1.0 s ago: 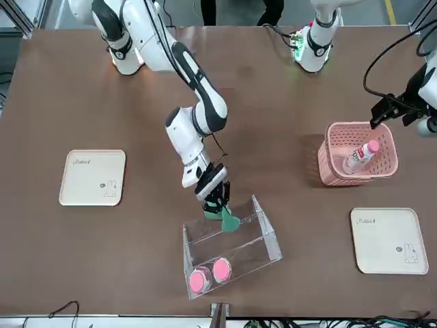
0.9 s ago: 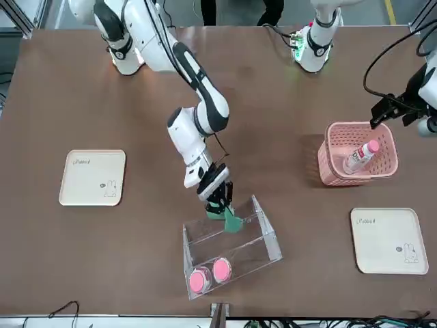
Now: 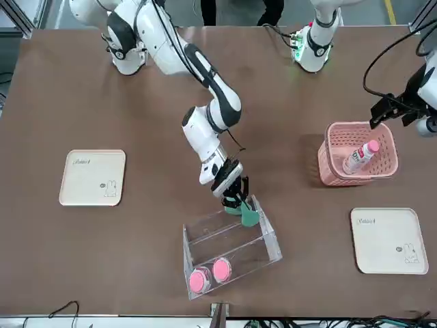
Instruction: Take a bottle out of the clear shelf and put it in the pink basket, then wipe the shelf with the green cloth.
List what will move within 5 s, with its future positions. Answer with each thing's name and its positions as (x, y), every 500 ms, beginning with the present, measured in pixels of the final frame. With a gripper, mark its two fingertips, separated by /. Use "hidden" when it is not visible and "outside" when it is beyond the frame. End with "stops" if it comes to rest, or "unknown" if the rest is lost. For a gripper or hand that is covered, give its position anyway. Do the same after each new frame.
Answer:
green cloth: (245, 214) (239, 220) (231, 226) (228, 225) (227, 221) (226, 218) (234, 219) (218, 222) (175, 213) (127, 204) (91, 187)
left gripper: (245, 204)/(242, 207) (238, 212)/(235, 214) (228, 219)/(224, 222) (225, 218)/(221, 221) (226, 213)/(222, 216) (227, 208)/(223, 210) (232, 209)/(229, 211) (215, 210)/(212, 213) (172, 204)/(169, 207) (123, 197)/(120, 200) (85, 181)/(83, 185)

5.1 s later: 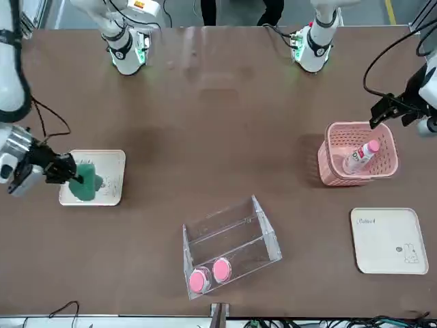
green cloth: (85, 182) (72, 169) (74, 171) (74, 173) (72, 174) (73, 178) stops
left gripper: (79, 177)/(77, 180) (66, 163)/(65, 167) (68, 165)/(66, 169) (68, 168)/(67, 171) (65, 168)/(62, 173) (63, 166)/(54, 179) (63, 176)/(48, 192) (70, 184)/(49, 195) (74, 157)/(47, 164) (71, 130)/(40, 135) (64, 130)/(33, 130)

